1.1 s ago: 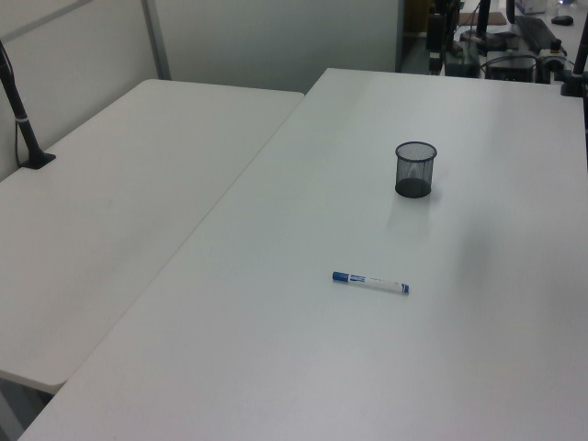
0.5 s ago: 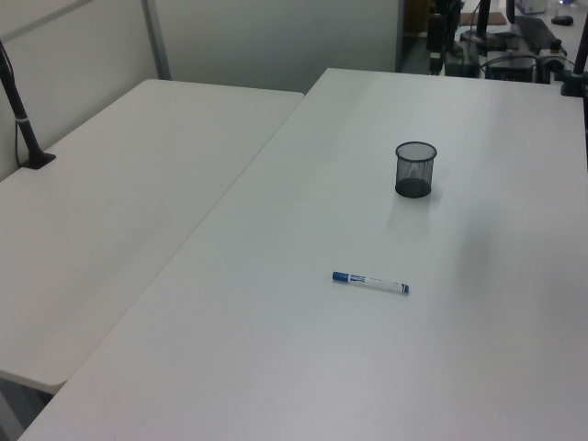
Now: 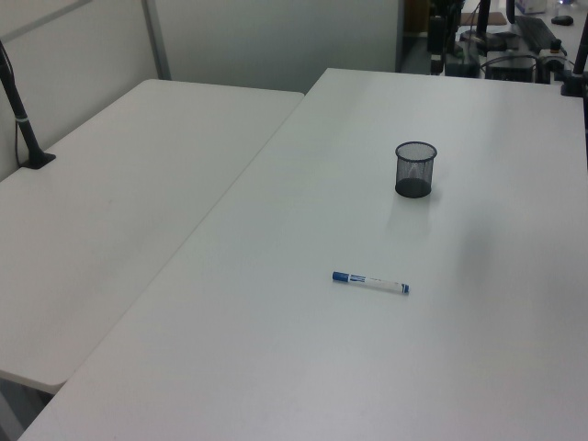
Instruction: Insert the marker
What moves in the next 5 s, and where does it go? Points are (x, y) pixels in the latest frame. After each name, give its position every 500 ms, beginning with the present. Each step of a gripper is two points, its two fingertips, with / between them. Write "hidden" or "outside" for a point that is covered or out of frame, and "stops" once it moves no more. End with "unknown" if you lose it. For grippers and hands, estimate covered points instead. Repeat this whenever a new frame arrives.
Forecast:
blue and white marker: (370, 282) (370, 282) (370, 282) (370, 282) (370, 282) (370, 282) (370, 282) (366, 279) (358, 251) (364, 170) (395, 120)
gripper: (448, 54)/(437, 72) (449, 67)/(439, 85) (435, 106)/(430, 127) (412, 156)/(406, 181) (388, 214)/(377, 239) (371, 244)/(358, 268) (357, 265)/(344, 286) (347, 277)/(344, 283) (331, 253)/(328, 258) (345, 157)/(340, 161) (381, 106)/(377, 109)

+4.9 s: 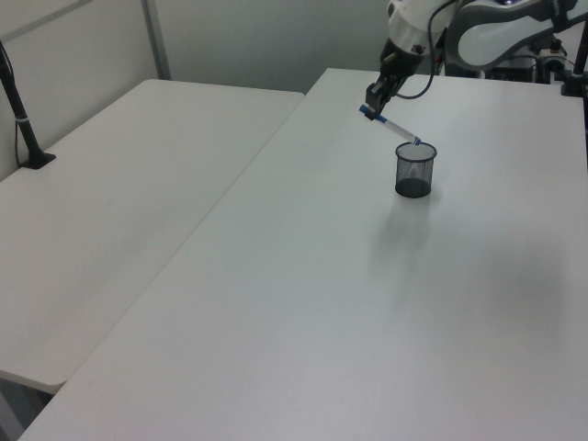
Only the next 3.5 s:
blue and white marker: (390, 125) (407, 109) (412, 125) (412, 153) (413, 162) stops
gripper: (374, 115)/(370, 118) (392, 96)/(389, 100) (397, 114)/(394, 118) (393, 127)/(389, 131) (393, 121)/(384, 132) (393, 91)/(377, 111) (423, 78)/(407, 98) (445, 59)/(432, 77)

